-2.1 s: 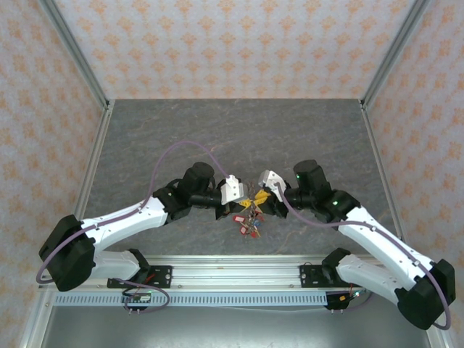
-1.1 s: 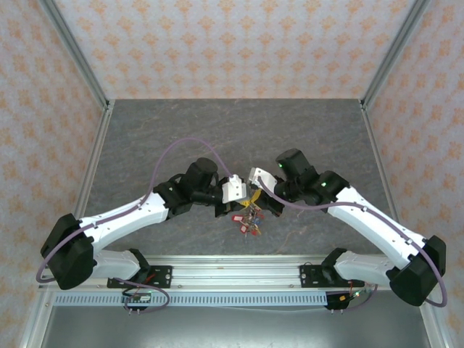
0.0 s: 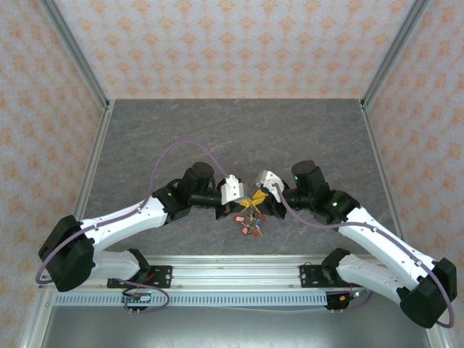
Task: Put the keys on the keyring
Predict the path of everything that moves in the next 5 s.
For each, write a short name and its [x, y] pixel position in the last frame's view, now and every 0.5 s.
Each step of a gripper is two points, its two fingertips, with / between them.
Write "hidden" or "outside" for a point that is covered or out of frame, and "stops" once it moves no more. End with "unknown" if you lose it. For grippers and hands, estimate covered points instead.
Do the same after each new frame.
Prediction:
robot's right gripper: [253, 203]/[254, 198] [253, 202]/[253, 202] [253, 200]/[253, 200] [254, 202]/[255, 200] [254, 201]/[254, 200] [254, 201]/[254, 201] [254, 200]/[254, 200] [254, 199]/[254, 199] [255, 200]/[256, 198] [257, 206]/[259, 201] [260, 203]/[264, 195]

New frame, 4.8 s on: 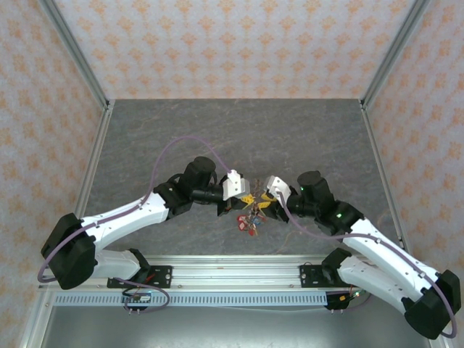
large metal keyring with tagged keys: [253, 209] [252, 208] [251, 208] [252, 212] [251, 214] [250, 214] [249, 214] [248, 213] [245, 213] [243, 213] [227, 208]
robot's left gripper: [253, 200]/[253, 200] [253, 201]/[253, 201] [253, 201]/[253, 201] [248, 200]/[248, 200] [247, 201]/[247, 201] [247, 201]/[247, 201] [247, 201]/[247, 201] [246, 200]/[246, 200] [246, 198]/[246, 198] [240, 198]/[240, 198] [223, 192]/[223, 192]
robot's right gripper: [259, 204]/[263, 197] [258, 206]/[262, 195] [253, 204]/[255, 200] [259, 202]/[259, 202] [256, 197]/[256, 197] [259, 197]/[259, 196] [259, 198]/[259, 198] [255, 196]/[255, 196] [259, 196]/[261, 193] [261, 191]/[266, 184] [271, 173]/[280, 167]

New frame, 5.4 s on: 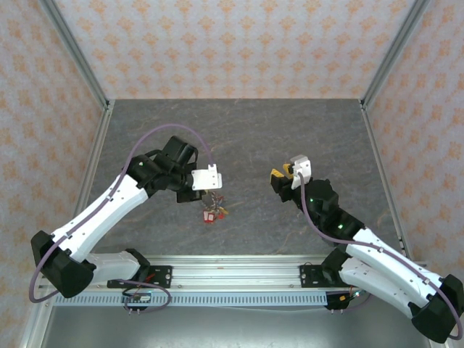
large metal keyring with tagged keys: [214, 204] [225, 213] [235, 217] [247, 217] [249, 218] [251, 218] [251, 218] [251, 216] [251, 212] stops
robot's left gripper: [206, 189]/[206, 189] [221, 202]/[221, 202] [244, 207]/[244, 207] [261, 209]/[261, 213] [258, 211]/[259, 216] [216, 181]/[225, 186] [185, 171]/[201, 172] [171, 173]/[192, 171] [168, 175]/[194, 172] [157, 174]/[185, 171] [143, 174]/[172, 169]
robot's right gripper: [274, 170]/[284, 166] [274, 173]/[284, 169] [279, 172]/[289, 169] [283, 174]/[294, 172] [283, 178]/[293, 177] [261, 205]/[267, 205] [245, 207]/[251, 207] [238, 202]/[245, 202] [243, 186]/[252, 187] [306, 163]/[324, 166] [318, 171]/[338, 174]

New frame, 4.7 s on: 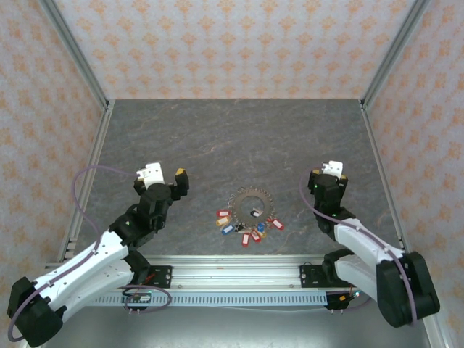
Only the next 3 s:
robot's left gripper: [150, 175]/[179, 170] [138, 172]/[167, 166] [124, 168]/[152, 160] [135, 163]/[161, 160] [139, 163]/[165, 162] stops
robot's right gripper: [319, 172]/[338, 175] [317, 165]/[338, 167] [310, 164]/[332, 166] [319, 157]/[343, 165] stops

